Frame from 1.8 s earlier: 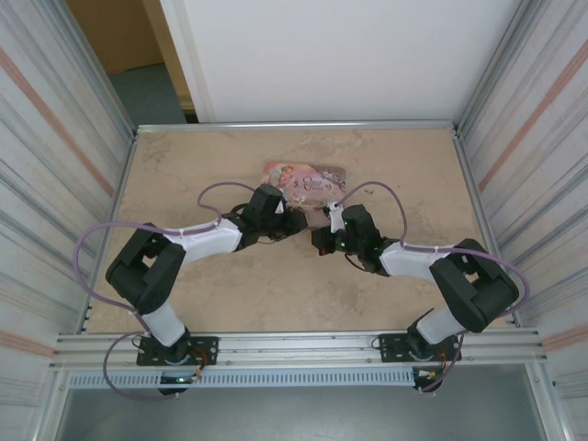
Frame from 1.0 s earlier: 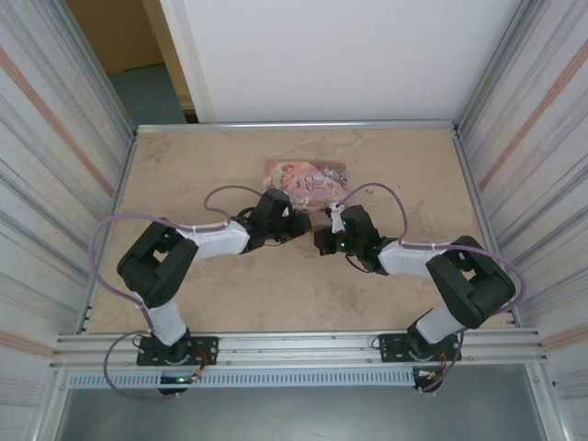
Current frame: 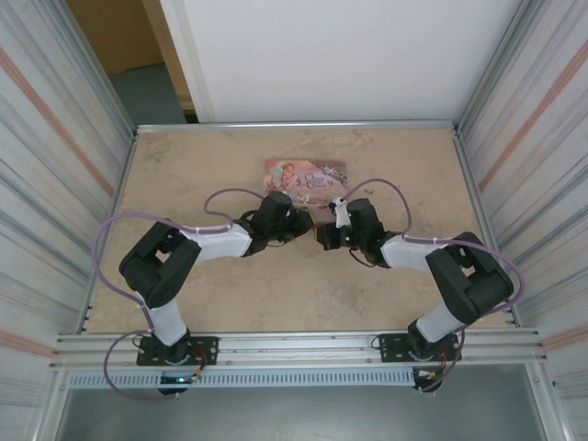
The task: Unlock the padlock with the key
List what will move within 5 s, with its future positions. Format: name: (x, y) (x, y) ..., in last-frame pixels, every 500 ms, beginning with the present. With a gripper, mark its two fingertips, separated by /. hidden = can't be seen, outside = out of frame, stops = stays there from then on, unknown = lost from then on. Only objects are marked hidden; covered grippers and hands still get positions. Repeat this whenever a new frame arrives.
pink illustrated tin box: (305, 190) (305, 190) (304, 189) (303, 191) (305, 197) (307, 201) stops
robot's left gripper: (309, 226)/(313, 224) (308, 225)/(313, 223) (308, 226)/(313, 224) (307, 228)/(311, 226) (308, 236)/(313, 233) (311, 241)/(316, 239) stops
robot's right gripper: (314, 231)/(314, 231) (314, 229)/(314, 229) (313, 230)/(313, 230) (312, 232)/(312, 232) (312, 243)/(312, 243) (317, 249)/(317, 249) (317, 255)/(317, 255) (323, 255)/(323, 255) (324, 256)/(324, 256) (320, 250)/(320, 250) (320, 250)/(320, 250)

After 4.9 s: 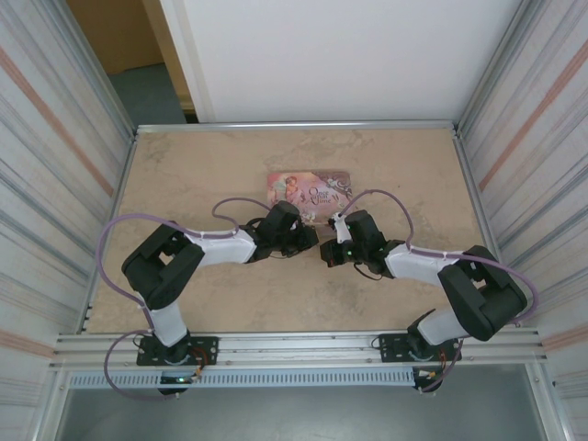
robot's left gripper: (313, 243)/(317, 241) (313, 243)/(317, 241) (313, 243)/(317, 241) (313, 243)/(317, 241) (313, 241)/(317, 239) (314, 236)/(319, 233) (315, 233)/(319, 230) stops
robot's right gripper: (320, 250)/(320, 250) (323, 255)/(323, 255) (322, 252)/(322, 252) (320, 250)/(320, 250) (319, 247)/(319, 247) (319, 240)/(319, 240) (320, 237)/(320, 237) (322, 232)/(322, 232) (324, 236)/(324, 236) (323, 235)/(323, 235) (320, 233)/(320, 233)

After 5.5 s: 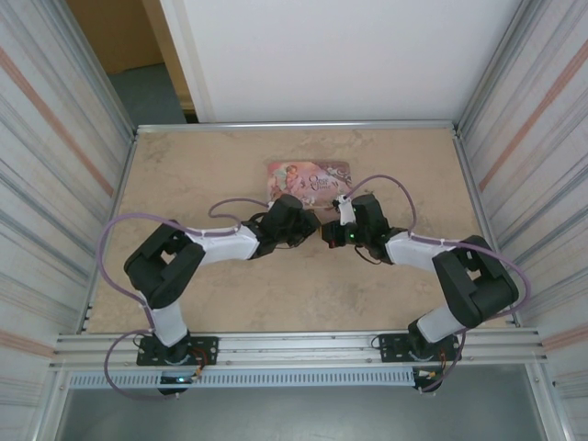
pink illustrated tin box: (310, 192) (311, 193) (310, 193) (308, 194) (304, 199) (302, 204) (302, 204) (302, 204) (302, 204) (300, 210) (300, 214)
small blue padlock: hidden hidden hidden (307, 226) (302, 232) (298, 238) (297, 238) (297, 238) (298, 239) (295, 244) (294, 247)
small silver key: hidden hidden hidden (312, 232) (309, 237) (303, 243) (302, 243) (302, 243) (302, 243) (300, 248) (298, 252)
robot's left gripper: (316, 229)/(319, 226) (317, 230)/(320, 226) (314, 236)/(321, 230) (285, 243)/(296, 232) (266, 255)/(272, 245) (281, 256)/(286, 246) (294, 251)/(296, 243) (300, 242)/(301, 236) (299, 239)/(299, 238) (297, 245)/(298, 243) (294, 250)/(295, 248)
robot's right gripper: (319, 229)/(319, 229) (320, 230)/(320, 230) (318, 235)/(318, 235) (314, 232)/(314, 232) (310, 238)/(310, 238) (305, 244)/(305, 244) (304, 245)/(304, 245) (303, 245)/(303, 245) (302, 240)/(309, 242) (321, 237)/(335, 231) (311, 267)/(319, 245)

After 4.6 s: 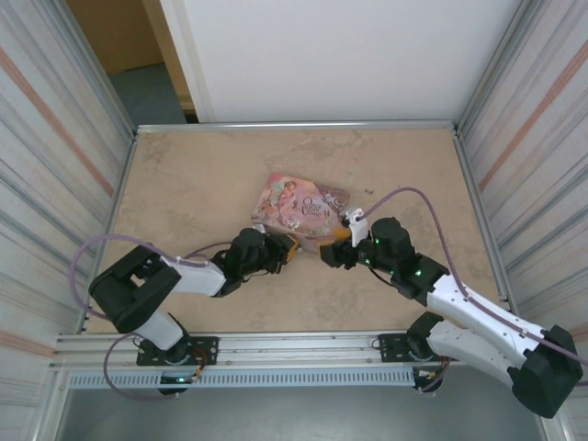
small blue padlock: (295, 245) (294, 247) hidden hidden hidden hidden hidden hidden (300, 245) (310, 245) (316, 245)
small silver key: (300, 249) (298, 253) hidden hidden hidden hidden hidden hidden hidden (315, 252) (321, 252)
robot's left gripper: (296, 246)/(297, 244) (294, 251)/(295, 249) (295, 251)/(295, 249) (294, 251)/(295, 249) (294, 250)/(295, 248) (293, 249)/(294, 247) (294, 247)/(295, 244) (296, 248)/(296, 246) (296, 252)/(298, 245) (279, 256)/(290, 240) (249, 231)/(267, 219)
robot's right gripper: (318, 244)/(332, 233) (310, 268)/(316, 246) (304, 258)/(307, 245) (298, 257)/(300, 249) (297, 252)/(297, 251) (297, 250)/(297, 250) (298, 247)/(298, 247) (300, 248)/(300, 248) (304, 249)/(304, 249) (317, 254)/(317, 254) (323, 254)/(323, 254)

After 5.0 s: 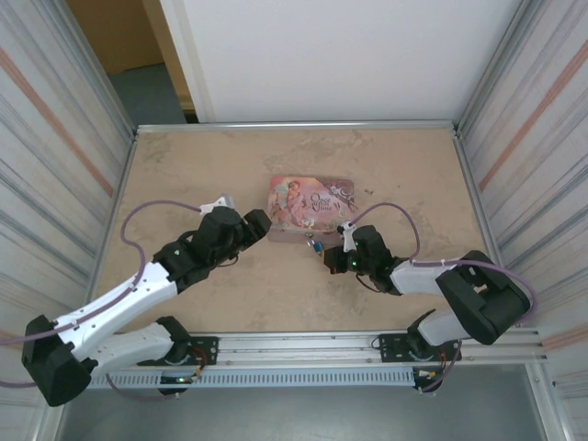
pink illustrated tin box: (311, 209) (311, 209) (311, 209) (310, 206) (308, 202) (307, 198) stops
small blue padlock: (316, 245) (311, 247) (309, 247) (310, 243) (311, 236) (312, 231) (312, 231) hidden hidden (304, 230) (306, 232)
small silver key: (321, 252) (309, 255) (306, 255) (306, 250) (307, 243) (309, 238) (308, 238) (308, 238) hidden (300, 235) (302, 239)
robot's left gripper: (250, 231)/(267, 219) (228, 232)/(248, 221) (224, 228)/(245, 214) (253, 213)/(272, 202) (260, 221)/(276, 211) (259, 221)/(277, 211) (280, 201)/(290, 197) (290, 202)/(298, 198) stops
robot's right gripper: (323, 254)/(323, 254) (327, 253)/(336, 252) (327, 244)/(345, 244) (320, 230)/(337, 232) (320, 217)/(338, 217) (324, 222)/(341, 220) (313, 232)/(328, 229) (305, 227)/(320, 225) (301, 225)/(311, 223) stops

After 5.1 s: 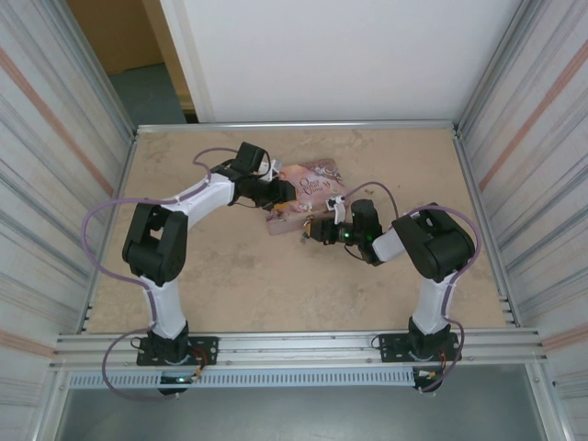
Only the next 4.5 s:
pink illustrated tin box: (304, 197) (304, 197) (307, 199) (304, 199) (296, 200) (296, 200) (294, 203) (290, 206) stops
small blue padlock: (307, 232) (310, 234) (316, 235) (320, 231) (327, 209) (328, 209) (334, 213) (342, 225) (345, 249) (350, 267)
small silver key: (303, 240) (307, 241) (311, 243) (315, 236) (323, 215) (324, 216) (330, 219) (338, 231) (345, 256) (350, 275)
robot's left gripper: (289, 204)/(297, 200) (288, 204)/(296, 201) (292, 210)/(300, 207) (297, 214)/(304, 211) (296, 217)/(303, 214) (296, 216)/(303, 213) (290, 219)/(300, 215) (261, 223)/(273, 219) (230, 234)/(245, 229) (211, 248)/(235, 241)
robot's right gripper: (305, 227)/(308, 226) (309, 227)/(310, 226) (316, 227)/(316, 227) (322, 222)/(322, 222) (329, 201)/(329, 201) (331, 202)/(331, 202) (336, 205)/(336, 205) (343, 215)/(343, 215) (348, 239)/(348, 239) (350, 257)/(350, 257)

